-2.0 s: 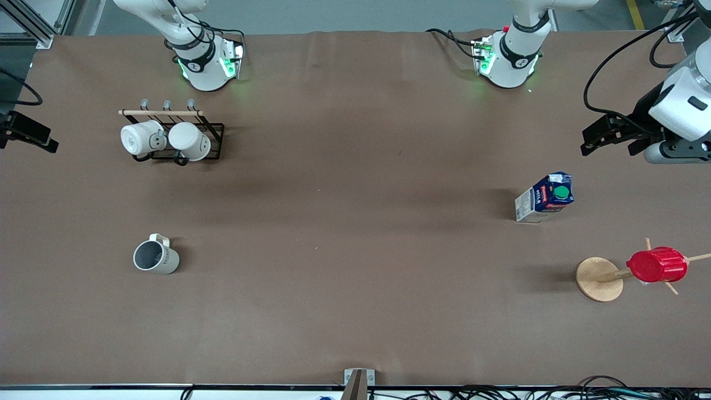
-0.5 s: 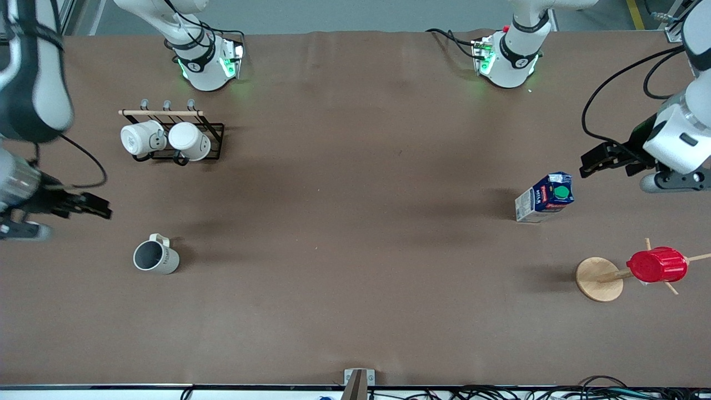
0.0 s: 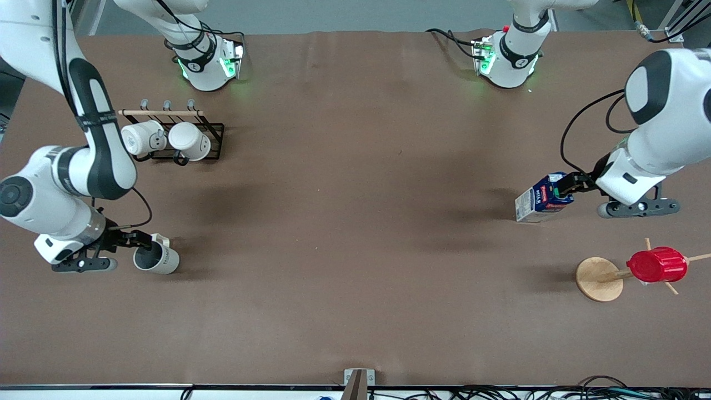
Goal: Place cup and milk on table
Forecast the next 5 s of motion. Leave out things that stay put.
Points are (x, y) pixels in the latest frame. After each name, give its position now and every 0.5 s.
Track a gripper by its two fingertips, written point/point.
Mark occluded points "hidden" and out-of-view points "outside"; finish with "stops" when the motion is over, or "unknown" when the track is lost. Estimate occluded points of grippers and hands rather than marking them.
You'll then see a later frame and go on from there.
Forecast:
grey mug: (157, 254) (157, 254) (157, 254) (194, 250) (238, 244) (301, 233) (345, 225) (353, 224) stops
blue and white milk carton: (544, 198) (544, 198) (544, 198) (544, 198) (544, 198) (544, 198) (543, 199) (545, 204) (540, 216) (503, 232) (442, 230)
robot's left gripper: (562, 194)/(600, 192) (549, 194)/(584, 192) (550, 194)/(583, 192) (547, 196)/(579, 194) (543, 195)/(574, 193) (549, 195)/(564, 194) (549, 195)/(564, 194) (550, 197)/(565, 197) (552, 210)/(568, 211) (516, 228)/(532, 229) (441, 227)/(457, 228)
robot's right gripper: (115, 249)/(148, 247) (128, 254)/(157, 252) (142, 255)/(152, 255) (147, 253)/(148, 253) (210, 245)/(211, 246) (300, 223)/(302, 224) (334, 219)/(335, 220) (342, 219)/(343, 220) (331, 219)/(352, 229) (206, 207)/(241, 226) (62, 177)/(106, 190)

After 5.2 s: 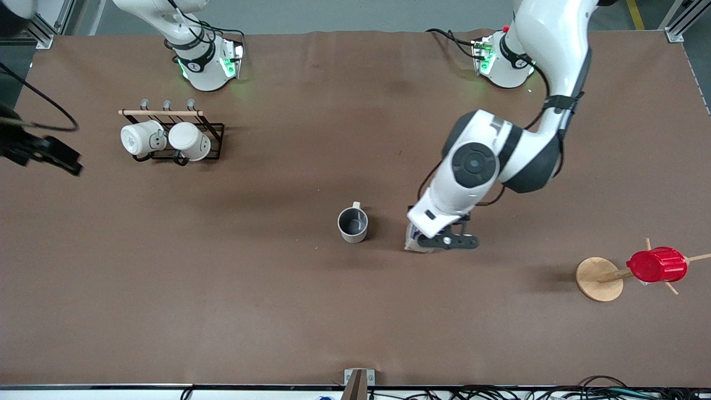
blue and white milk carton: (422, 228) (401, 217) (396, 214) stops
robot's left gripper: (423, 223)/(439, 224) (399, 212)/(414, 212) (396, 210)/(411, 210) (389, 206)/(404, 207) (389, 207)/(404, 208) (389, 207)/(404, 208) (381, 211)/(413, 212) (418, 215)/(457, 213) (490, 196)/(532, 195) (541, 177)/(584, 175) (559, 166)/(602, 164)
robot's right gripper: (28, 161)/(76, 171) (5, 146)/(55, 150) stops

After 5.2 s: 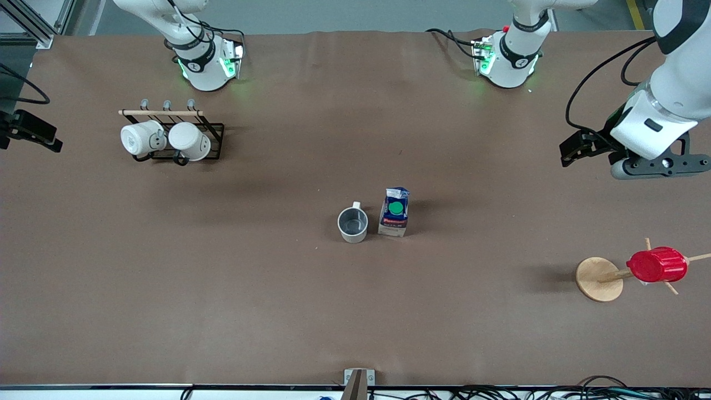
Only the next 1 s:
robot's left gripper: (564, 164)/(608, 161) (573, 165)/(618, 162) (594, 165)/(642, 164)

